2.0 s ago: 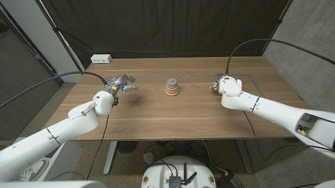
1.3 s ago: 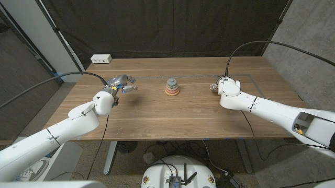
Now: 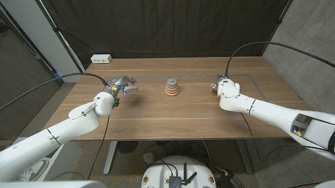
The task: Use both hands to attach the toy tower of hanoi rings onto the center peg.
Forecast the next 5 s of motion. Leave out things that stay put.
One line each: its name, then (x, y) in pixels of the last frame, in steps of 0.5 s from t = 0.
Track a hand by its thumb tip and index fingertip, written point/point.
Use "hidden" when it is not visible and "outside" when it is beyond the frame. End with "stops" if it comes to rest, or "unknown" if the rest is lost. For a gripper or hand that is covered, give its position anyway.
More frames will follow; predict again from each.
beige wooden tower cap: (214, 88) (214, 88) (213, 89) (213, 87) (212, 83) (210, 80) (209, 77) (206, 76) (201, 75) (195, 73) (190, 72)
right robot hand: (212, 89)/(213, 86) (212, 89)/(213, 86) (211, 89)/(212, 86) (211, 87)/(212, 84) (210, 84)/(212, 81) (209, 80)/(211, 77) (208, 78)/(210, 74) (205, 77)/(207, 73) (200, 77)/(202, 72) (196, 75)/(196, 70) (191, 74)/(191, 69)

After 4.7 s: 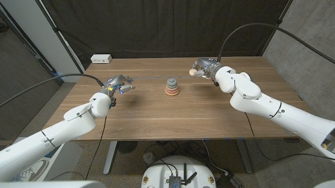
beige wooden tower cap: (193, 73) (188, 72) (184, 72) (181, 72) (177, 72) (175, 72) (172, 72) (171, 73) (170, 75) (171, 77) (171, 79)
right robot hand: (194, 75)/(194, 69) (190, 74)/(189, 68) (186, 74)/(185, 68) (182, 74)/(181, 68) (179, 74)/(178, 68) (175, 74)/(175, 68) (173, 74)/(173, 69) (171, 75)/(171, 70) (170, 76)/(170, 71) (170, 77)/(171, 73) (171, 79)/(171, 75)

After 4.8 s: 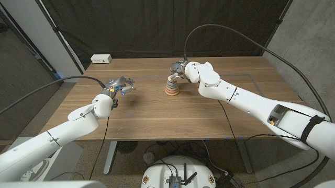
right robot hand: (171, 78)/(171, 75) (171, 79)/(171, 75) (170, 79)/(171, 76) (170, 80)/(171, 76) (170, 80)/(171, 76) (170, 80)/(171, 76) (170, 80)/(171, 75) (171, 79)/(171, 75) (172, 79)/(173, 74) (175, 77)/(175, 70) (181, 76)/(181, 69)

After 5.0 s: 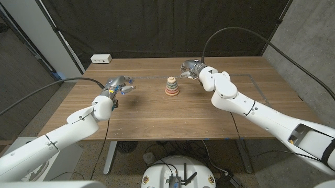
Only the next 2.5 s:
left robot hand: (136, 87)/(134, 80) (137, 85)/(135, 79) (138, 84)/(135, 77) (140, 84)/(137, 77) (140, 84)/(138, 77) (142, 85)/(140, 78)
right robot hand: (181, 76)/(181, 69) (188, 77)/(189, 70) (196, 78)/(196, 71) (203, 79)/(204, 71) (209, 81)/(209, 74) (214, 84)/(214, 76)

